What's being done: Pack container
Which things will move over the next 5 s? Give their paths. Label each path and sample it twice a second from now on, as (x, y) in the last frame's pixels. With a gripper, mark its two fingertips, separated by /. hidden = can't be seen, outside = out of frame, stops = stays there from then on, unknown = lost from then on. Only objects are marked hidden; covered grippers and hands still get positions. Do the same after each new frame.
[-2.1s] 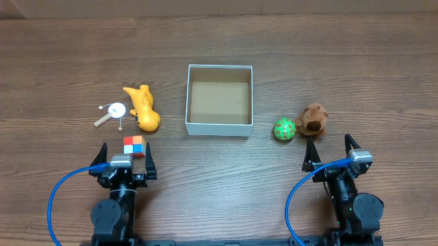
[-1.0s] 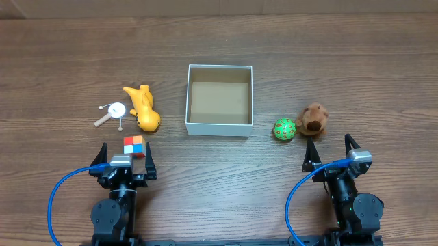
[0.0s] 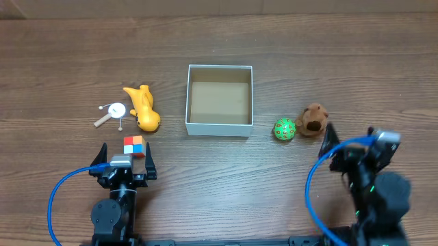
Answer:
brown plush animal: (313, 120) (313, 120) (313, 121) (313, 113) (303, 81) (235, 84) (222, 85) hidden hidden (234, 106) (235, 108)
robot's right gripper: (328, 129)/(367, 131) (325, 79)/(365, 83) (302, 104)/(335, 111) (311, 118)/(315, 118) (314, 63)/(319, 64) (226, 85)/(230, 82) (223, 97)/(227, 94) (228, 100)/(233, 98) (234, 99)/(238, 98) (233, 106)/(237, 105) (225, 110)/(245, 104)

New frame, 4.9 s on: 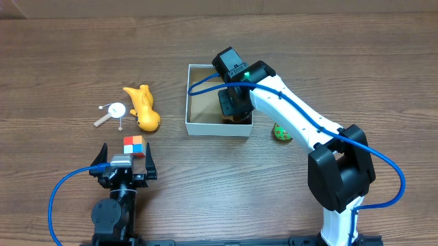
green patterned ball: (285, 129) (285, 129) (285, 129) (285, 129) (285, 129) (285, 129) (285, 129) (285, 129) (285, 127) (287, 113) (261, 69)
robot's right gripper: (232, 108)/(238, 106) (222, 110)/(247, 103) (235, 92)/(264, 87) (280, 87)/(312, 89) (280, 107)/(309, 109) (273, 122)/(302, 122) (272, 124)/(301, 124) (272, 127)/(301, 127) (275, 133)/(297, 132) (284, 117)/(289, 117) (258, 71)/(264, 70)

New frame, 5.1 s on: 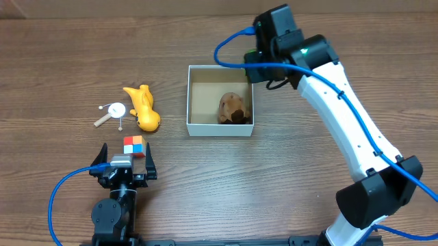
green patterned ball: (255, 60) hidden hidden hidden (239, 88) stops
robot's left gripper: (108, 145)/(146, 144) (108, 145)/(146, 144) (108, 145)/(146, 144) (108, 145)/(146, 144) (108, 145)/(146, 144) (108, 145)/(146, 144) (108, 145)/(146, 144) (115, 147)/(153, 150) (86, 119)/(132, 120) (121, 108)/(156, 111) (118, 132)/(154, 127)
robot's right gripper: (251, 70)/(257, 69) (242, 77)/(248, 75) (239, 79)/(245, 78) (230, 85)/(252, 79) (230, 85)/(255, 77) (282, 71)/(315, 74) (304, 72)/(338, 80) stops

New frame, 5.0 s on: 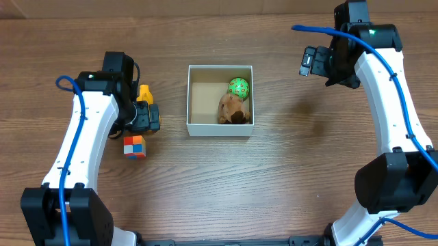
robot's left gripper: (118, 131)/(154, 127) (121, 149)/(154, 142) (123, 145)/(155, 139) (125, 146)/(157, 140) (127, 147)/(158, 142) (132, 147)/(152, 143) (131, 139)/(148, 136) (126, 138)/(152, 133) (128, 142)/(154, 137) stops

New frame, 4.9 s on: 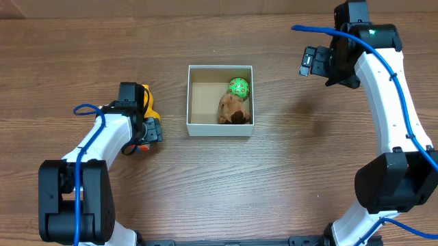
multicolored puzzle cube: (140, 140) (140, 140) (141, 142) (142, 142) (142, 142) (142, 141) (144, 141) (142, 142) (148, 126) (173, 110) (200, 102)
robot's left gripper: (130, 141)/(155, 136) (134, 142)/(154, 138) (133, 141)/(150, 139) (128, 134)/(152, 130) (131, 139)/(154, 135) (134, 140)/(153, 137) (137, 141)/(151, 139) (135, 146)/(150, 144) (132, 127)/(148, 125) (166, 105)/(182, 105) (195, 98)/(211, 99)

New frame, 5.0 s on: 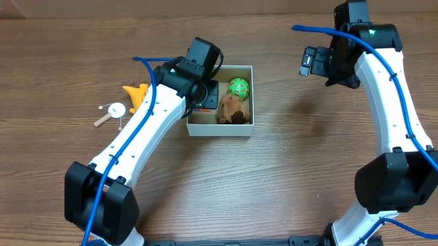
multicolored puzzle cube: (201, 102) (207, 111) (206, 115) (201, 116) stops
yellow toy whale: (144, 109) (144, 109) (144, 109) (144, 109) (144, 109) (144, 109) (146, 109) (149, 103) (166, 66) (221, 72) (218, 85)
robot's left gripper: (195, 98)/(211, 98) (201, 106)/(217, 106) (198, 113)/(216, 113) (197, 105)/(219, 106) (143, 80)/(172, 77) (122, 101)/(148, 92) (137, 124)/(157, 117) (146, 115)/(148, 114) (164, 81)/(169, 79) (212, 86)/(219, 86) (207, 100)/(215, 99)

